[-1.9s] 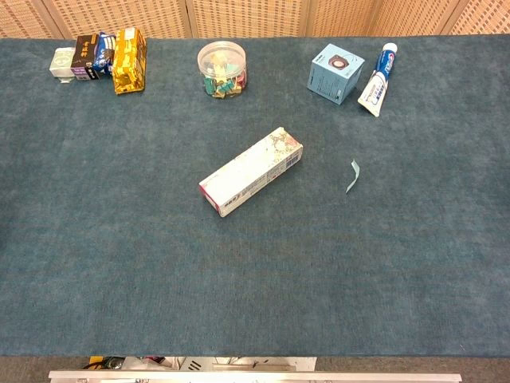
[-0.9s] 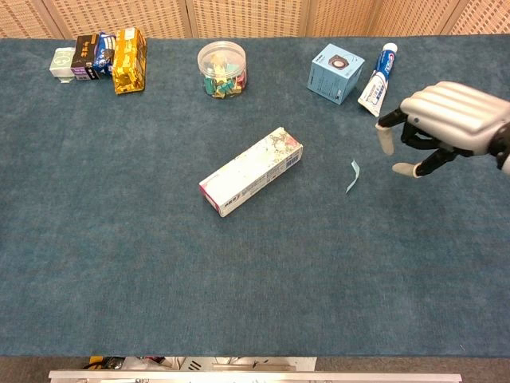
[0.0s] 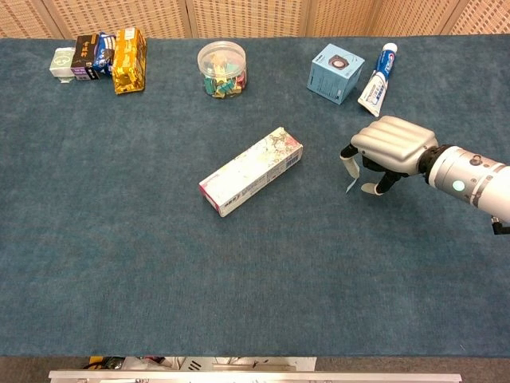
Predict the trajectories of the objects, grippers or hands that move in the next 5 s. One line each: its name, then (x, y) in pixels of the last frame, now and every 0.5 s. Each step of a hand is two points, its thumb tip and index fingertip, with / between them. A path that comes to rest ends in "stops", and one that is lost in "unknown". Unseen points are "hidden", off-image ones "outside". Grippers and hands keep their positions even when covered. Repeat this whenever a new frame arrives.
light blue sticky note: (354, 176) (354, 176) (353, 178) (338, 170) (278, 156) (241, 157) (234, 165) (235, 166) (238, 169) (241, 171) (243, 172)
right robot hand: (363, 188)/(356, 176) (351, 187)/(348, 180) (351, 186)/(350, 181) (335, 177)/(337, 172) (275, 160)/(277, 155) (238, 158)/(240, 154) (230, 166)/(234, 162) (231, 166)/(234, 162) (235, 167)/(234, 162) (236, 169)/(230, 153) (241, 153)/(234, 126)

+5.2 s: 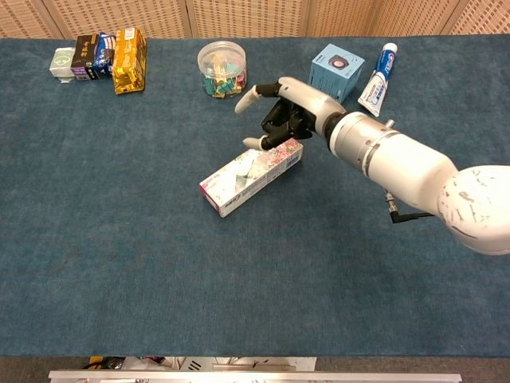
left robot hand: outside outside (18, 130)/(40, 80) (100, 145)/(152, 107) (147, 164)/(203, 138) (185, 167)/(241, 144) (193, 172)/(247, 153) (197, 175)/(250, 159) (196, 174)/(248, 159) stops
right robot hand: (245, 142)/(237, 111) (352, 91)/(347, 80) (463, 79)/(458, 69) (483, 78)/(477, 69) (478, 84)/(474, 74) (489, 85)/(485, 75) (501, 84)/(497, 74) (508, 82)/(505, 73) outside outside outside

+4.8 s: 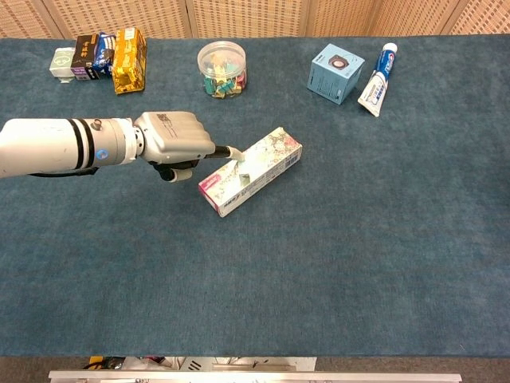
left robot hand: (190, 174)/(242, 158) (198, 173)/(248, 158) (199, 174)/(249, 159) (196, 172)/(247, 156) (191, 172)/(243, 156) (189, 173)/(241, 157) (190, 176)/(241, 160) (199, 175)/(250, 159) (198, 176)/(249, 160) (199, 172)/(250, 155) (186, 153)/(235, 128)

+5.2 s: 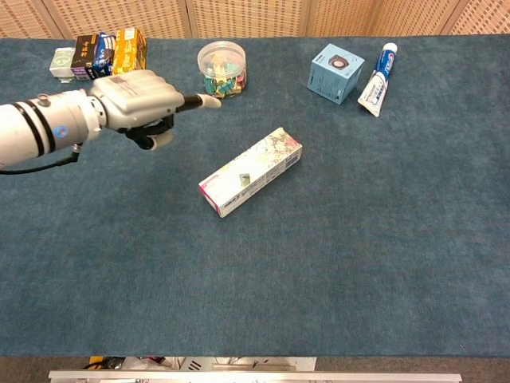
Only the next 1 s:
left robot hand: (171, 137)/(220, 105) (62, 117)/(88, 47) outside

